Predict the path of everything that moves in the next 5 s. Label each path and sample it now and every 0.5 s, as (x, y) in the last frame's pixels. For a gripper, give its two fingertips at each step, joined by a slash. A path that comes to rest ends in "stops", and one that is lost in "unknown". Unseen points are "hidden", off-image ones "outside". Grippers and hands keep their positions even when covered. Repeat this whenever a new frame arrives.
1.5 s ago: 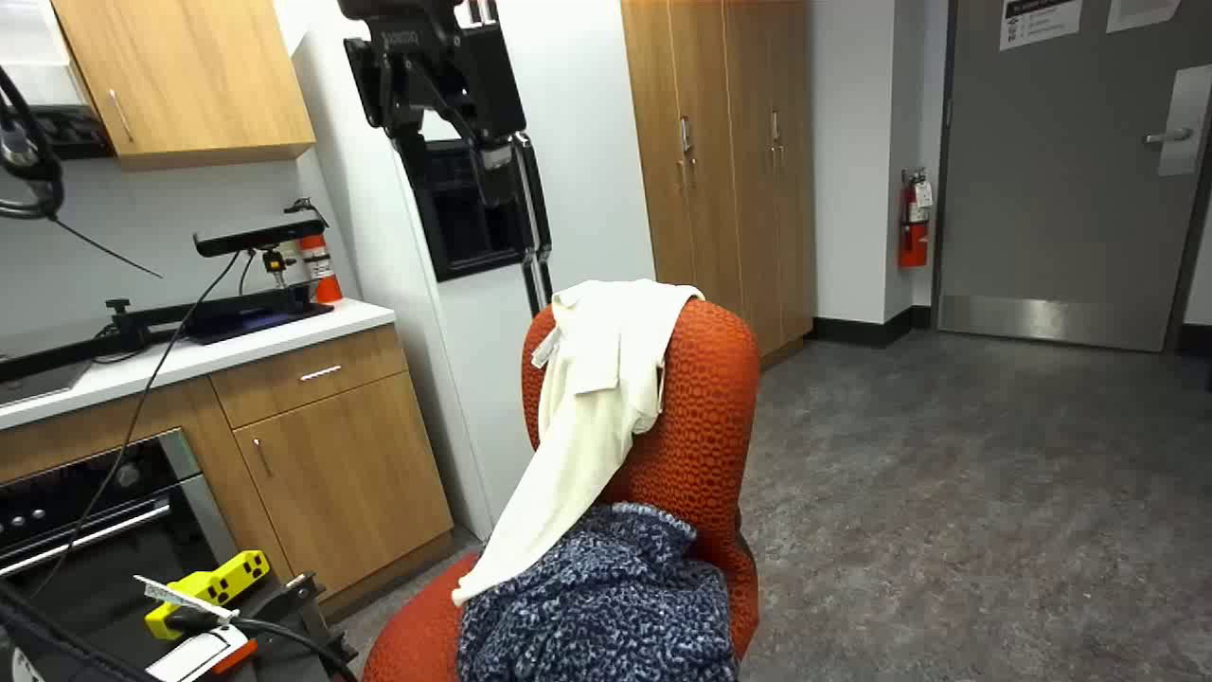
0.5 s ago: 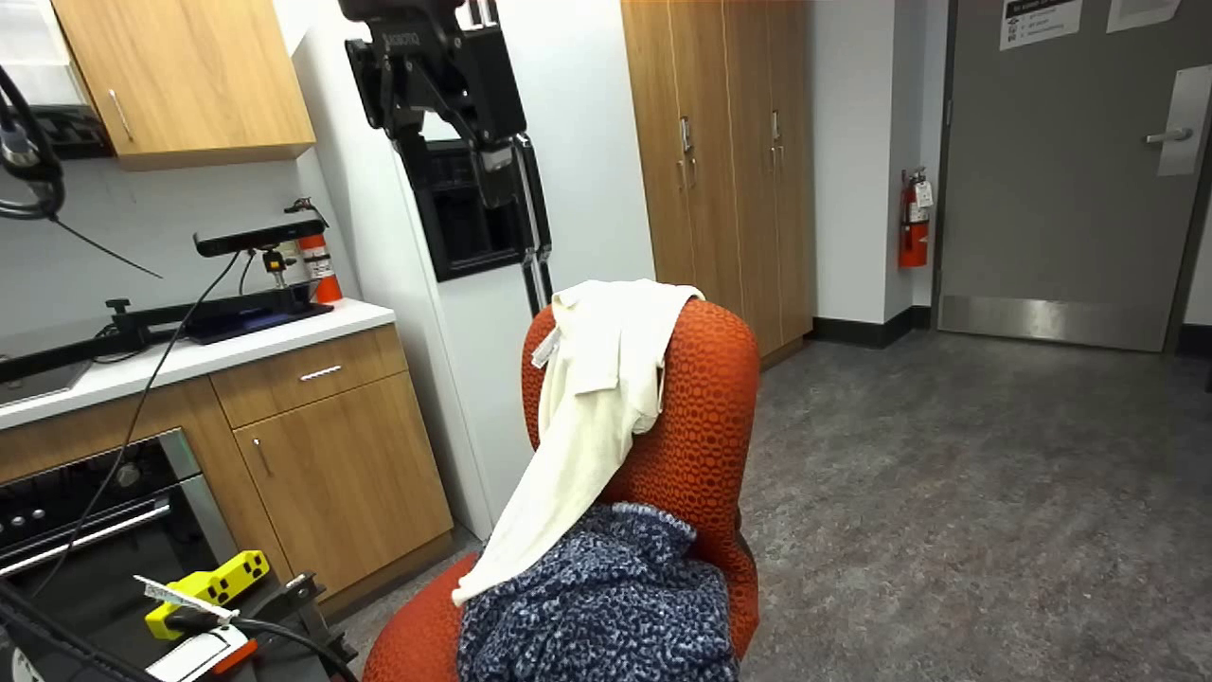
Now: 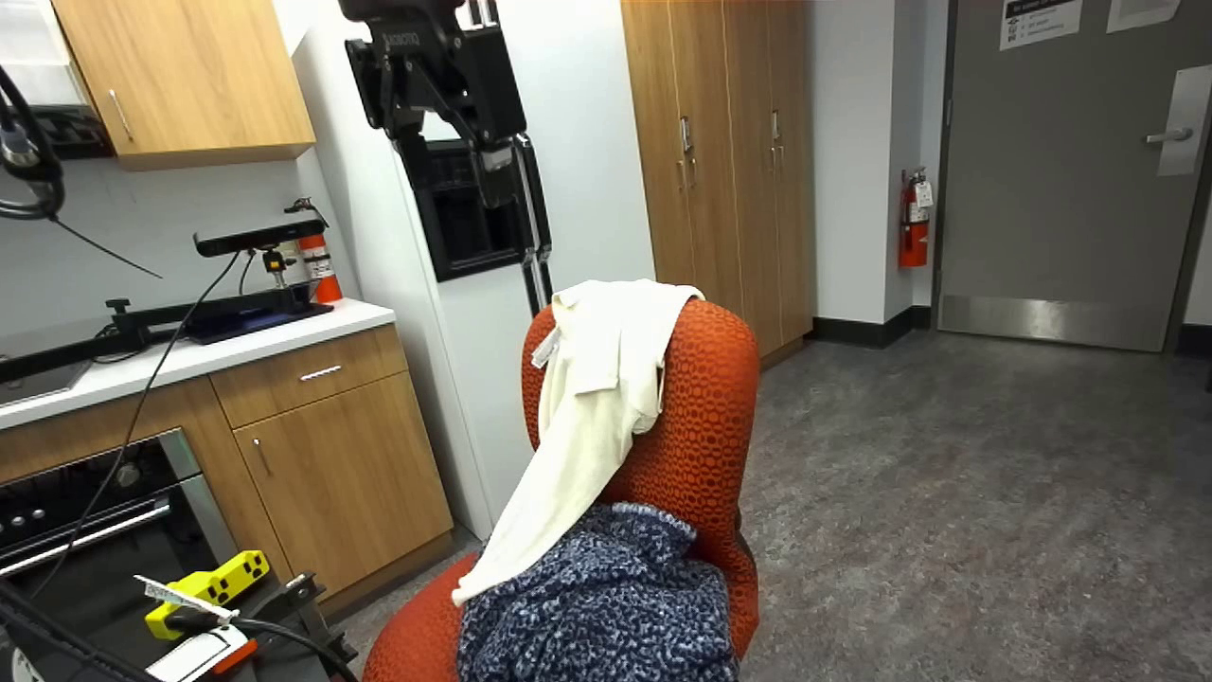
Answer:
gripper: (499, 203)/(431, 190) (499, 203)/(431, 190) (499, 203)/(431, 190) (499, 203)/(431, 190) (499, 204)/(431, 190) (506, 207)/(435, 203) (509, 209)/(436, 209) (510, 212)/(437, 212) (489, 233)/(420, 228) (444, 270)/(393, 264) (454, 269)/(402, 263)

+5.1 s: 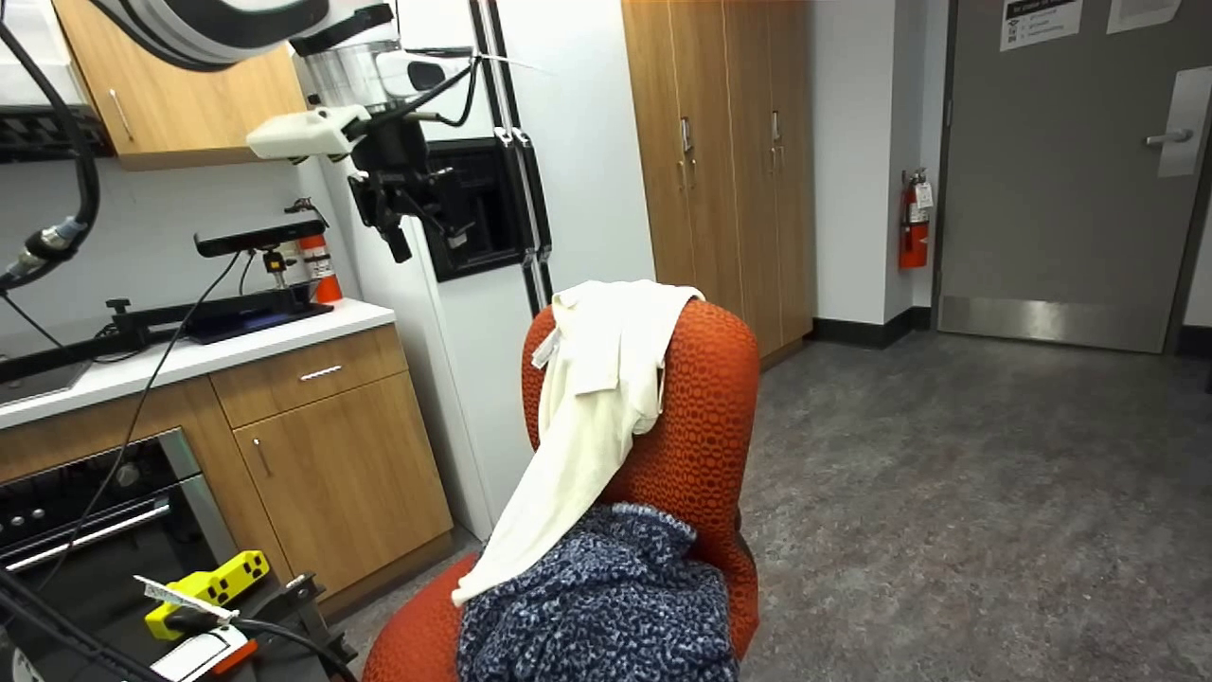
cream garment: (585, 413) (585, 413) (585, 413) (585, 413) (585, 413) (585, 413) (586, 412) (588, 408) (594, 386) (589, 348) (562, 312)
gripper: (460, 266)/(409, 262) (523, 250)/(472, 253) (567, 257)/(519, 264) (569, 260)/(522, 268) (611, 256)/(563, 263) (638, 269)/(591, 275) (645, 291)/(600, 296) (641, 293)/(620, 295) (636, 272)/(630, 273) (597, 204)/(591, 204) (555, 156)/(548, 157)

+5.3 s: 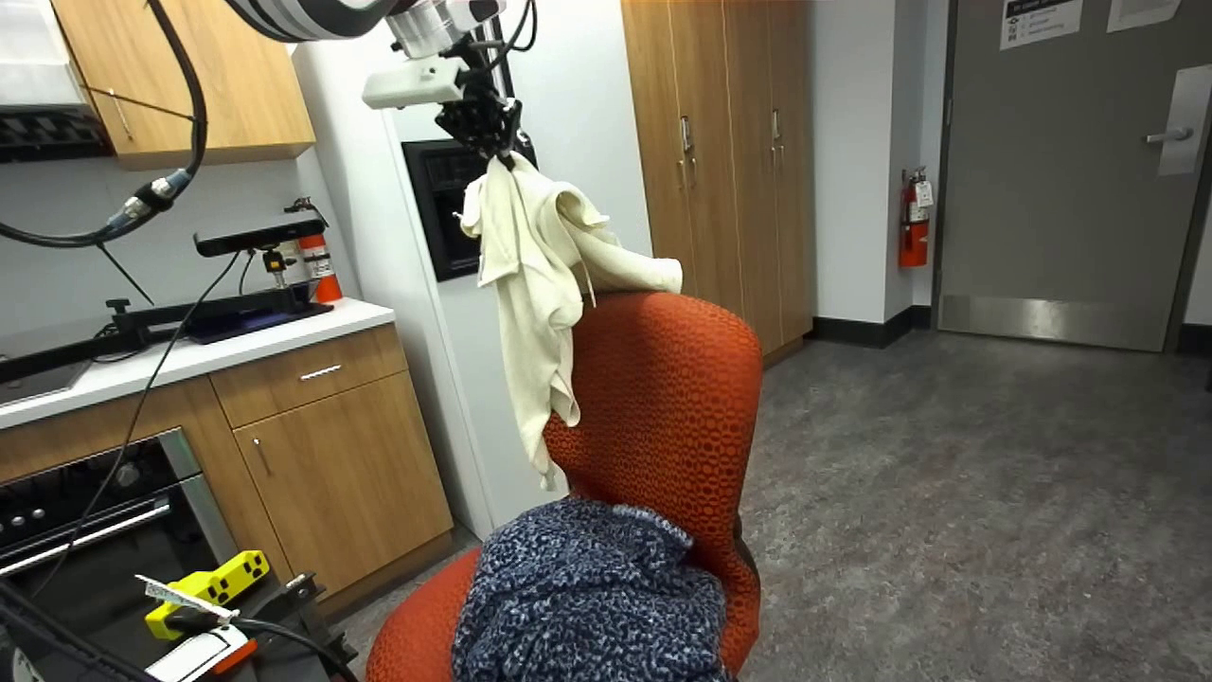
cream garment: (543, 288) (504, 307) (465, 330) (426, 363) (420, 386) (457, 416) (501, 451) (510, 495) (520, 539) (525, 563) (525, 563)
gripper: (509, 171)/(503, 171) (462, 193)/(455, 193) (432, 205)/(425, 204) (400, 214)/(394, 212) (389, 216)/(383, 214) (472, 283)/(466, 282) (490, 317)/(480, 315) (542, 301)/(503, 293) (576, 288)/(526, 280) (578, 290)/(528, 282) (597, 336)/(550, 323)

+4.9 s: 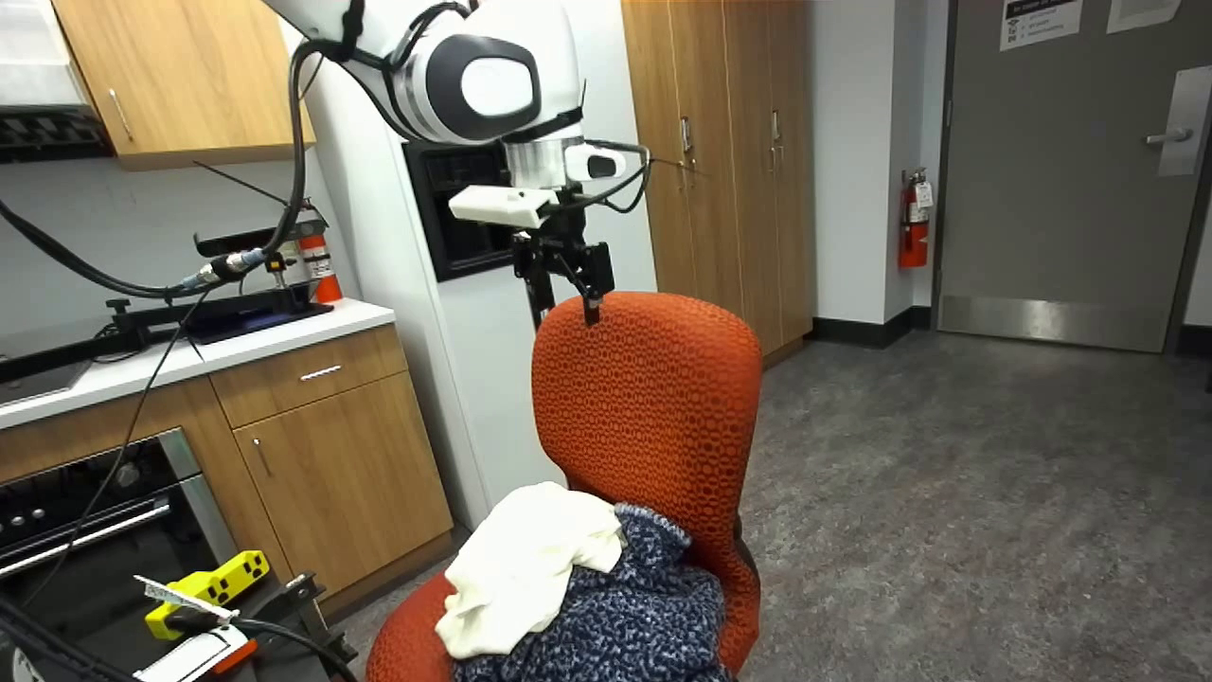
cream garment: (525, 563) (525, 563) (525, 563) (525, 565) (525, 568) (529, 574) (532, 578) (525, 577) (496, 577) (449, 618) (441, 640)
blue speckled knit blanket: (591, 602) (591, 602) (591, 603) (593, 605) (597, 606) (610, 606) (622, 603) (631, 584) (626, 551) (608, 503) (606, 459)
gripper: (592, 324)/(545, 312) (623, 414)/(582, 391) (645, 488)/(617, 453) (667, 533)/(646, 491) (666, 560)/(649, 520) (667, 557)/(661, 542) (662, 508)/(661, 507) (634, 401)/(633, 400) (609, 297)/(608, 296) (611, 203)/(610, 203) (615, 123)/(614, 123)

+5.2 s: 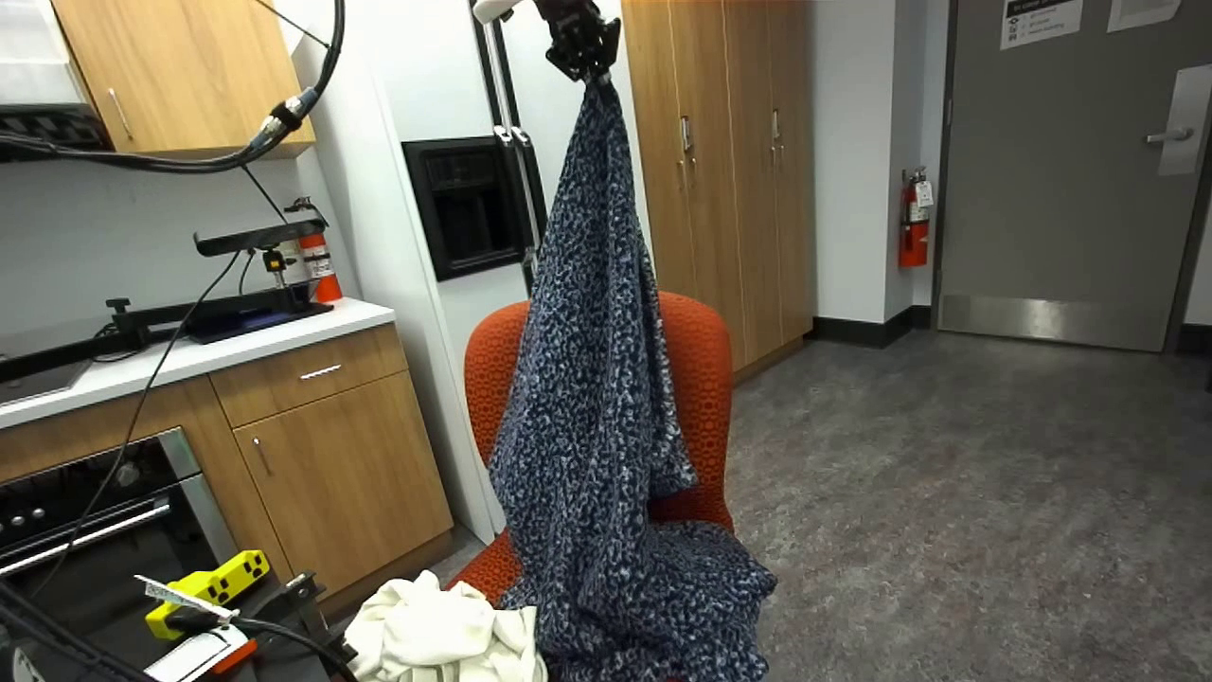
blue speckled knit blanket: (608, 443) (611, 417) (617, 392) (619, 376) (618, 412) (620, 453) (621, 468) stops
gripper: (611, 102)/(609, 103) (581, 58)/(579, 58) outside outside (563, 46)/(562, 46) (569, 190)/(568, 190) (570, 282)/(551, 280) (559, 267)/(521, 269) (544, 214)/(504, 224) (566, 168)/(525, 184) (606, 160)/(563, 178)

